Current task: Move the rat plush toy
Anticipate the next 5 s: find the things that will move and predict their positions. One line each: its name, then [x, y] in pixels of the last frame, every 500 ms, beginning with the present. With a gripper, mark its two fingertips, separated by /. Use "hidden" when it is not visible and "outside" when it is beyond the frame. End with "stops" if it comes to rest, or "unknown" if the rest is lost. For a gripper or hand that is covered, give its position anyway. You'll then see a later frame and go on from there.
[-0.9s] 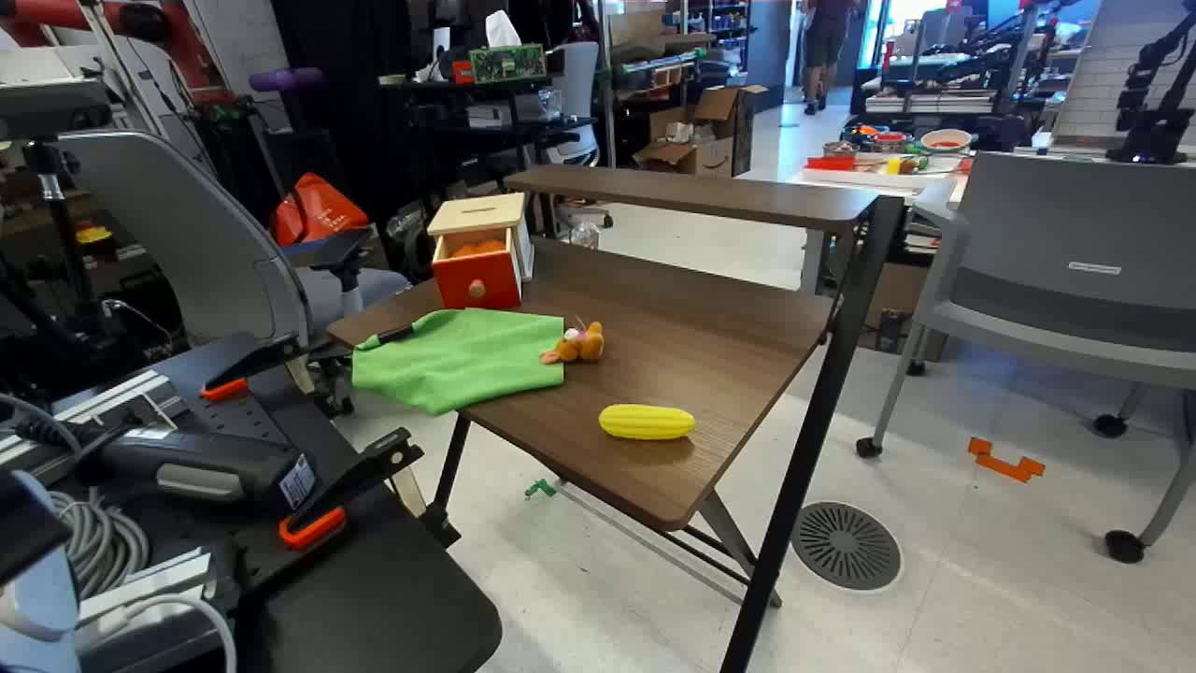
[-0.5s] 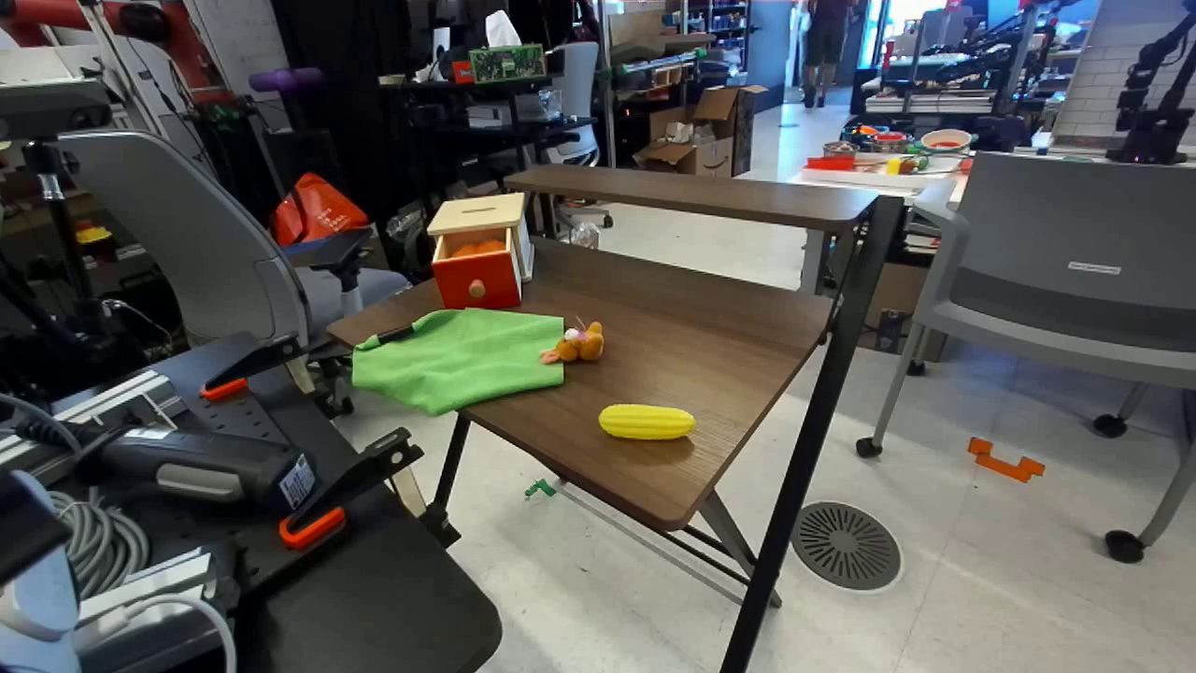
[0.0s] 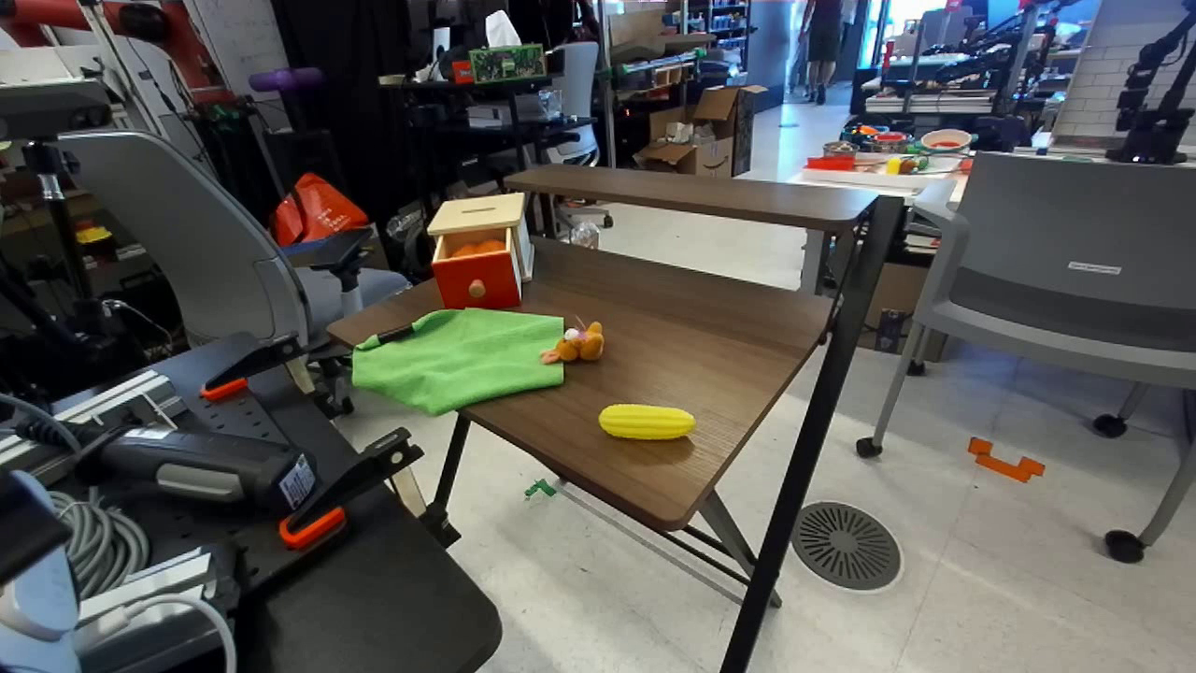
orange rat plush toy: [577, 344] [577, 344] [577, 344] [577, 344] [577, 344] [577, 344] [577, 344] [591, 327] [604, 310] [628, 301] [673, 305]
black two-finger robot gripper: outside outside outside [450, 105]/[404, 79] [493, 182]/[452, 154] [539, 265]/[505, 234] [585, 348]/[557, 314] [598, 332]/[577, 306] [612, 317]/[597, 299] [636, 308]/[626, 295] [681, 311]/[670, 298]

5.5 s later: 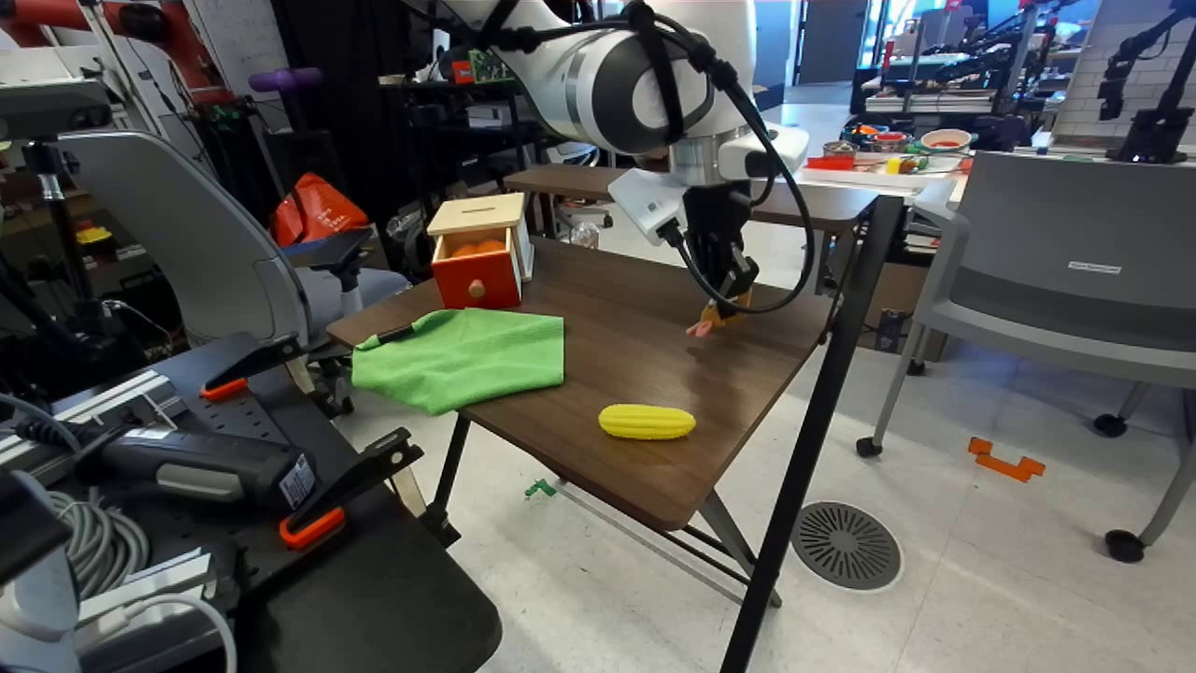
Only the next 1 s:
black two-finger robot gripper: [729, 314]/[718, 301] [732, 323]/[716, 306] [746, 279]/[714, 254]

